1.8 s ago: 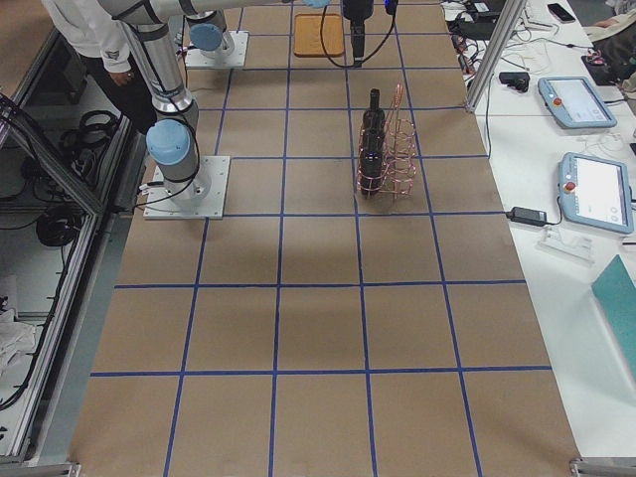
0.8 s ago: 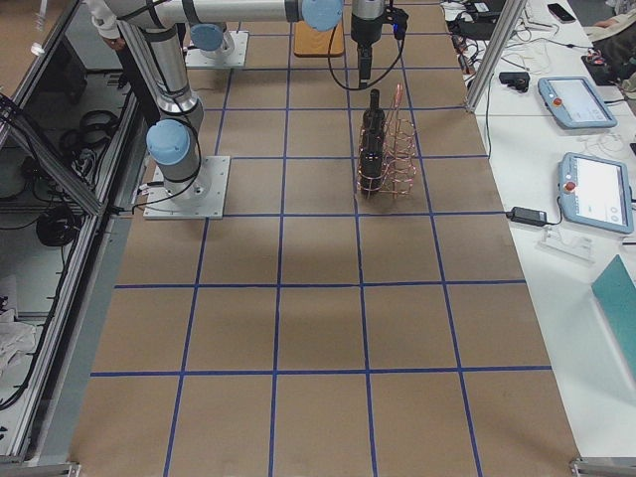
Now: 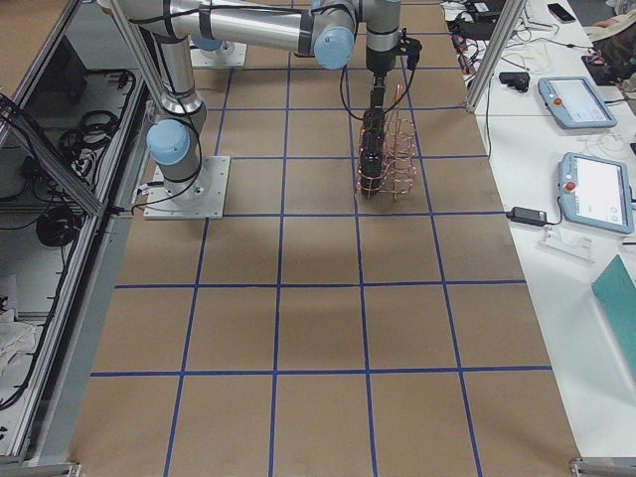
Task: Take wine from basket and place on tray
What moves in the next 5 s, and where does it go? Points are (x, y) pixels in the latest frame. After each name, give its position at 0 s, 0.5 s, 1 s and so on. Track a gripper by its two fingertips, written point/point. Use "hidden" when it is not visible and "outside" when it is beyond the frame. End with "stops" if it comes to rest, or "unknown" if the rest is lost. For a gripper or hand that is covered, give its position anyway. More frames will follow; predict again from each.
dark wine bottle: (373, 145) (373, 145) (373, 145) (373, 140) (374, 130) (360, 108) (342, 83) (332, 66) (338, 67) (337, 71) (336, 75)
right gripper: (376, 114)/(376, 107) (376, 116)/(376, 110) (376, 117)/(376, 113) (376, 113)/(376, 109) (377, 103)/(377, 99) (362, 79)/(362, 75) (343, 52)/(343, 48) (332, 33)/(332, 29) (338, 37)/(338, 33) (337, 42)/(337, 37) (336, 47)/(336, 42)

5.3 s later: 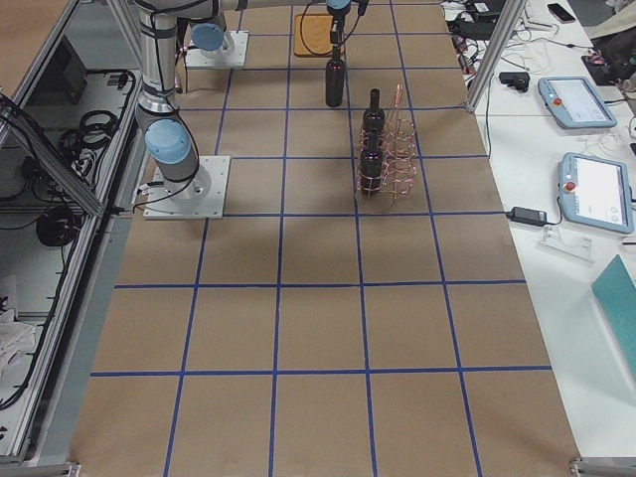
dark wine bottle: (335, 78) (335, 78) (335, 78) (335, 78) (335, 78) (336, 74) (338, 68) (335, 55) (323, 23) (314, 2) (314, 5)
right gripper: (336, 51)/(336, 45) (351, 52)/(351, 46) (355, 56)/(355, 50) (353, 62)/(353, 56) (351, 66)/(351, 60) (351, 69)/(351, 63) stops
left gripper: outside outside outside (334, 29)/(334, 24) (335, 43)/(335, 38) (337, 46)/(337, 42) (339, 40)/(339, 35) (340, 35)/(340, 31) outside outside outside

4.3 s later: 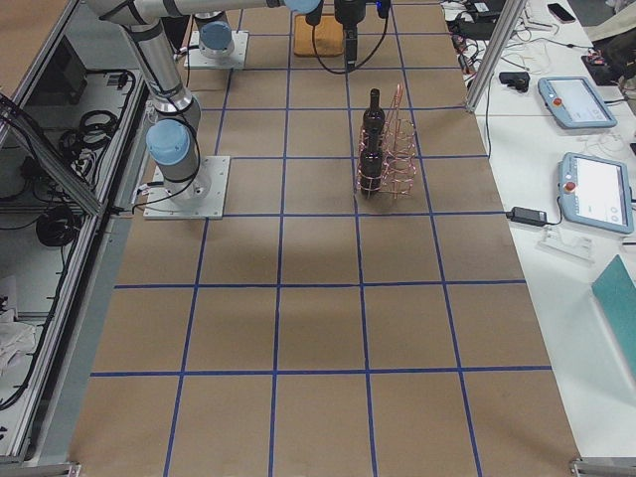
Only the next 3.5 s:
dark wine bottle: (314, 1) (314, 4) (314, 7) (314, 12) stops

